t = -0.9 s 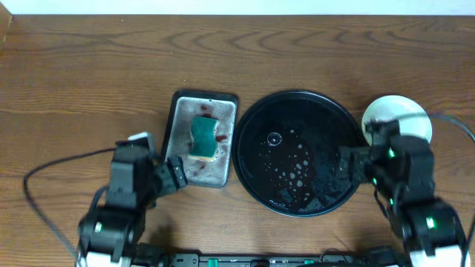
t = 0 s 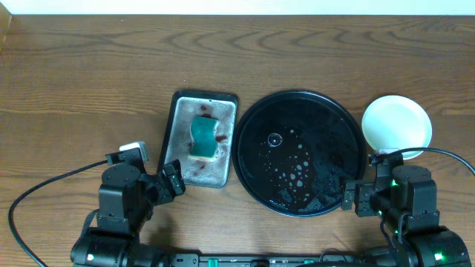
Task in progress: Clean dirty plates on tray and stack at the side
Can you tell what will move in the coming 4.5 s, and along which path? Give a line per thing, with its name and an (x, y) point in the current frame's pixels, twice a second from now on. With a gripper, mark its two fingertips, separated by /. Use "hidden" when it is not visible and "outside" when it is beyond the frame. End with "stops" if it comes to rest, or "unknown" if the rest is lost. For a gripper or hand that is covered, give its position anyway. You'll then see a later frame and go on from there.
robot's left gripper: (149, 167)/(182, 162) (149, 167)/(182, 162) (149, 167)/(182, 162) (149, 167)/(182, 162) (149, 167)/(182, 162) (144, 162)/(178, 160) (142, 148)/(178, 154) stops
robot's right gripper: (342, 178)/(382, 176) (346, 162)/(389, 158) (343, 149)/(386, 144) (336, 156)/(376, 150) stops

